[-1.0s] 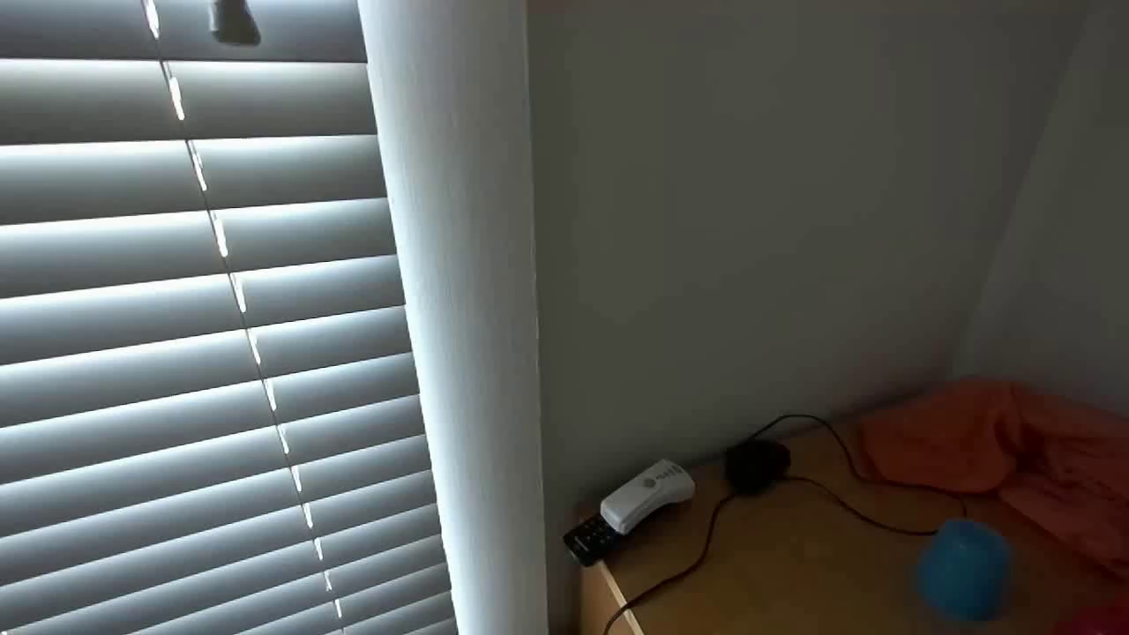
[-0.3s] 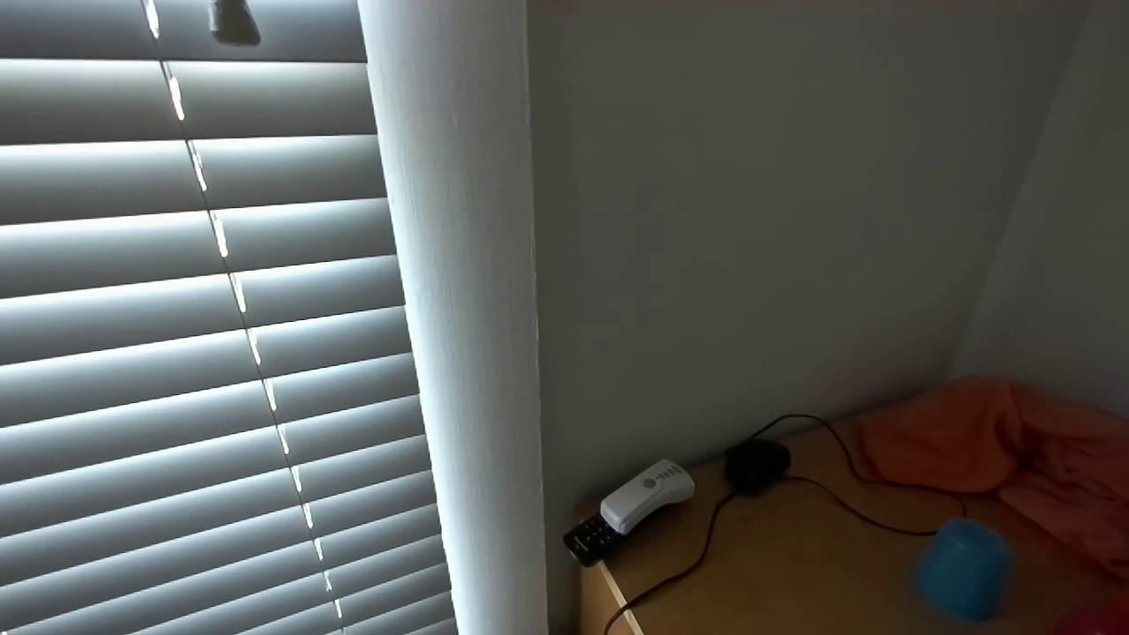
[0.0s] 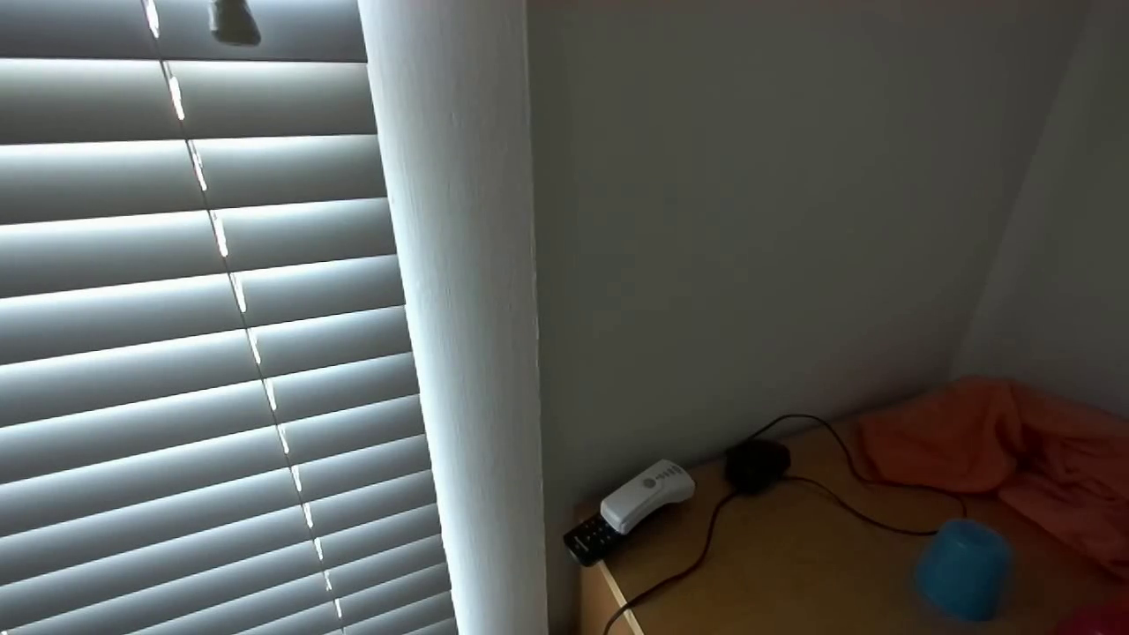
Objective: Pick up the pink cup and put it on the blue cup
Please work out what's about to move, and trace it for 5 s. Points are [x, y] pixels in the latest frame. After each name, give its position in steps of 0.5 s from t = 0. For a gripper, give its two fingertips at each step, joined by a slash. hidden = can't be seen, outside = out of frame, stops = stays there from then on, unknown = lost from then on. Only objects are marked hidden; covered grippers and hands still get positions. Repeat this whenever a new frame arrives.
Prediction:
pink cup: [1095, 633] [1095, 633] [1095, 633] [1095, 633] [1092, 633] [1088, 633] [1079, 622] [1080, 591] [1088, 568] [1085, 559] [1076, 540]
black robot gripper: outside outside [1118, 568]/[1127, 557] [1099, 597]/[1127, 582] [1084, 605]/[1127, 590] [1070, 608]/[1127, 593] [1061, 588]/[1124, 578] [1068, 545]/[1125, 540] [1081, 519]/[1127, 516] [1076, 513]/[1125, 508] [1065, 497]/[1120, 490]

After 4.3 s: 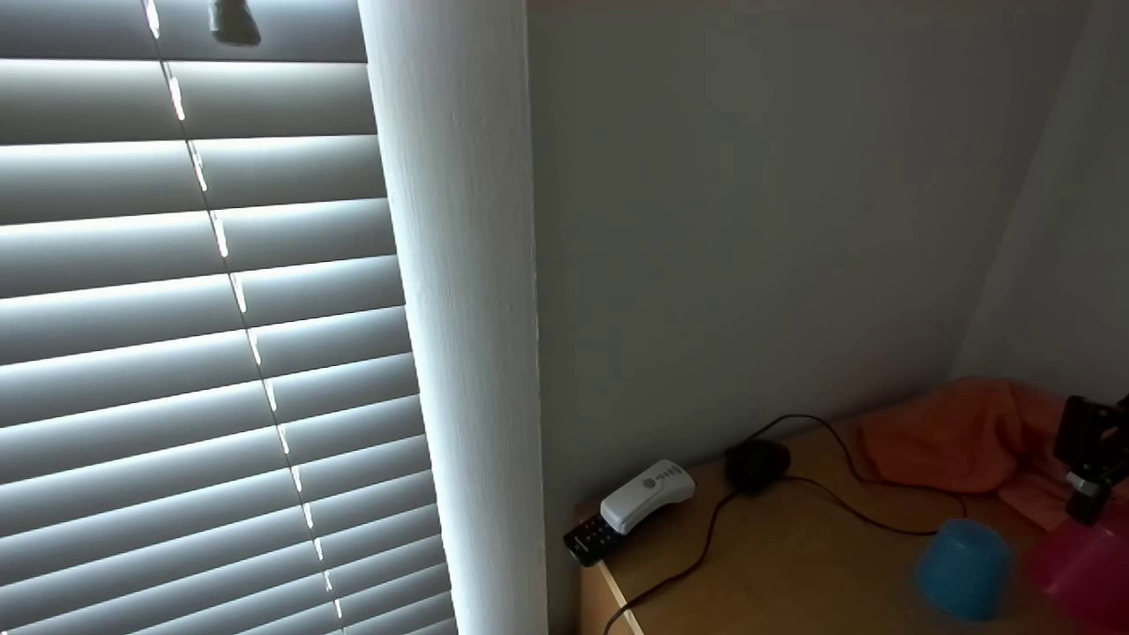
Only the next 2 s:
pink cup: [1088, 568] [1080, 549] [1072, 529] [1061, 512] [1014, 515]
black robot gripper: [1081, 520]/[1127, 517] [1071, 505]/[1122, 499] [1060, 489]/[1118, 481] [1046, 475]/[1109, 464] [999, 487]/[1049, 467]

